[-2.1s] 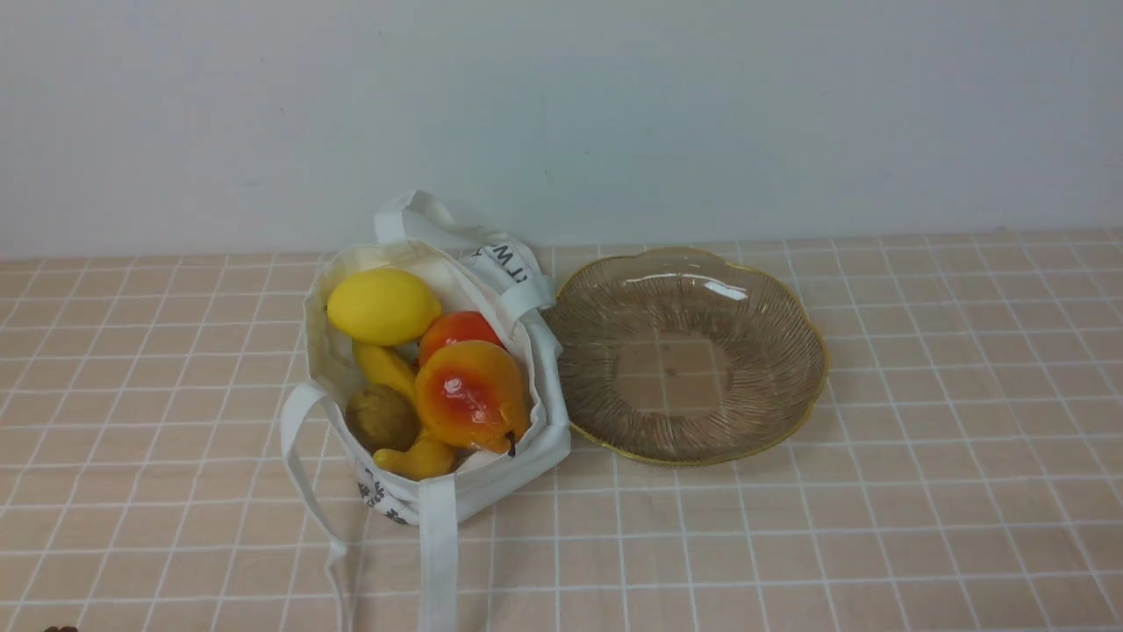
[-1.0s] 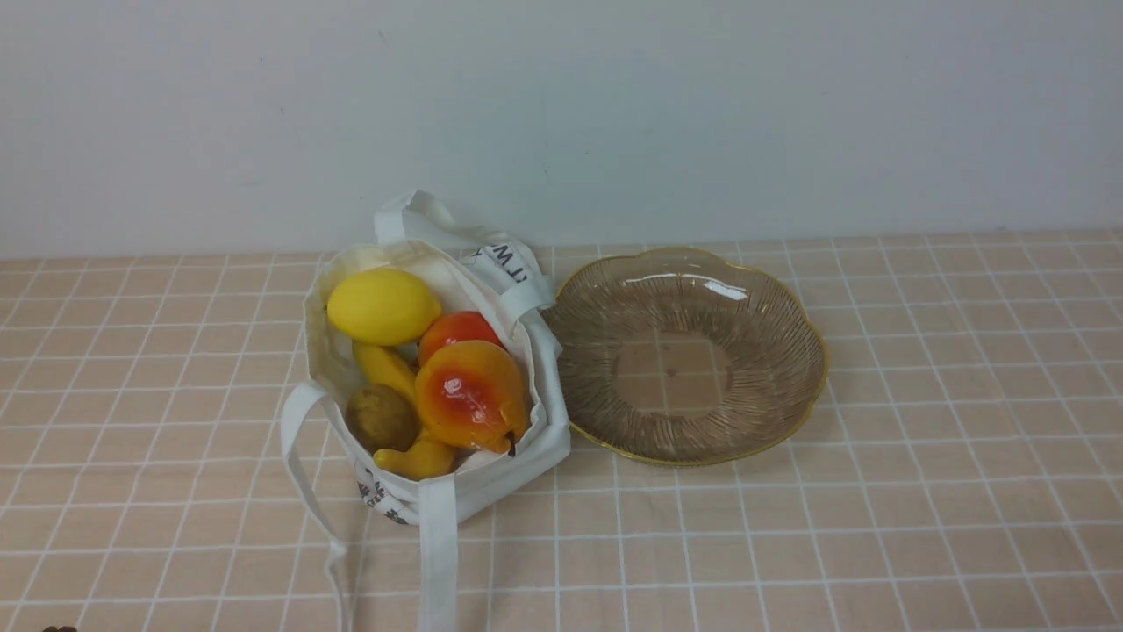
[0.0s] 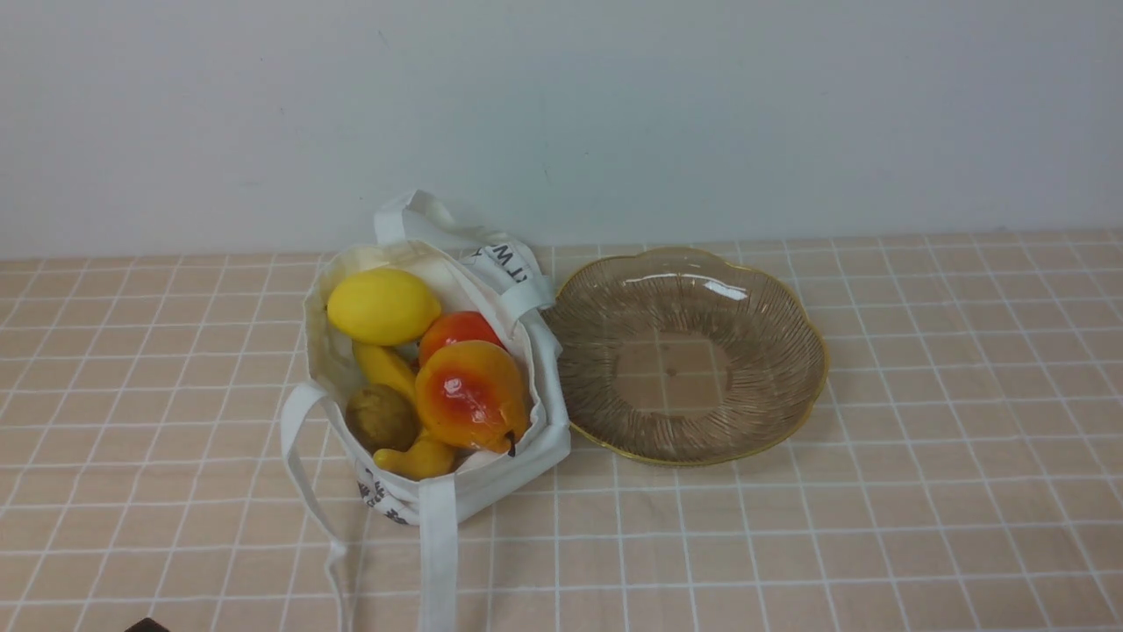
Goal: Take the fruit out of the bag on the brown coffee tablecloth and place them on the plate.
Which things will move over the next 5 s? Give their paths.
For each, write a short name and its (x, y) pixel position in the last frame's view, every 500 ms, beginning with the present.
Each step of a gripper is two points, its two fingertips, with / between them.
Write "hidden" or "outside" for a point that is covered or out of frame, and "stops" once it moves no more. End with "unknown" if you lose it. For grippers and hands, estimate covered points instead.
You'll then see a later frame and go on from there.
orange-red pear: (472, 395) (472, 395) (472, 395) (472, 395) (472, 395) (487, 390) (564, 358) (641, 326) (703, 309) (706, 350) (697, 372)
robot's left gripper: outside (171, 599)/(171, 599) (223, 542)/(223, 542) (389, 376)/(409, 376) (396, 354)/(487, 353) (426, 382)/(509, 368) (436, 388)/(513, 373) (457, 219)/(542, 207) (672, 279)/(749, 281) (674, 280)/(760, 281) (632, 251)/(677, 258)

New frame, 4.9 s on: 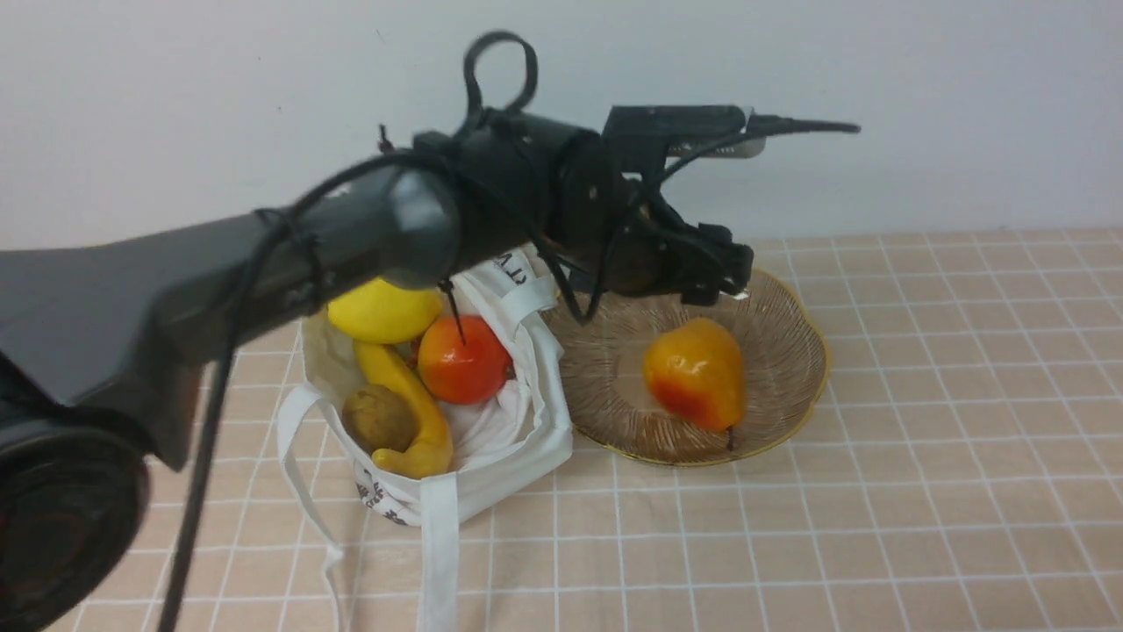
robot's left gripper: (650, 278)/(719, 284) (406, 165)/(406, 165) (236, 529)/(236, 529) (277, 513)/(277, 513) (272, 510)/(272, 511) (162, 473)/(162, 473) (20, 597)/(20, 597) outside outside outside outside

